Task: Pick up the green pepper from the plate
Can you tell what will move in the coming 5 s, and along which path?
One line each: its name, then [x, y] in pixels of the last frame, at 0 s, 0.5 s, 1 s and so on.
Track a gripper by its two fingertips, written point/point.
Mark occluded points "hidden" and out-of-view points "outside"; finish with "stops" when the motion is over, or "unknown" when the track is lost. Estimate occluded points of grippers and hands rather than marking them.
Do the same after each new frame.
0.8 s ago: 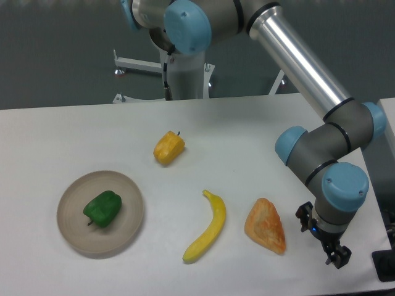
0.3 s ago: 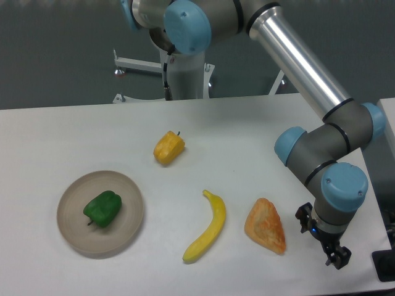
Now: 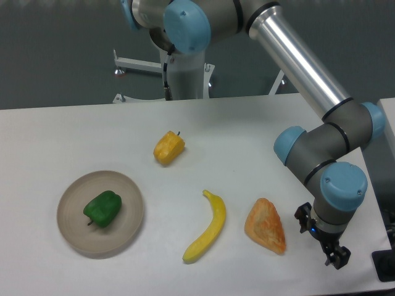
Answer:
gripper: [330, 263]/[306, 232] [301, 259]/[276, 229] [244, 228]/[216, 204] [178, 201]/[147, 183] [141, 196]/[111, 179] [131, 199]/[103, 182] [126, 207]/[98, 190] [121, 209]/[94, 191] [119, 209]/[92, 192] [113, 208]/[99, 199] [111, 207]/[101, 200]

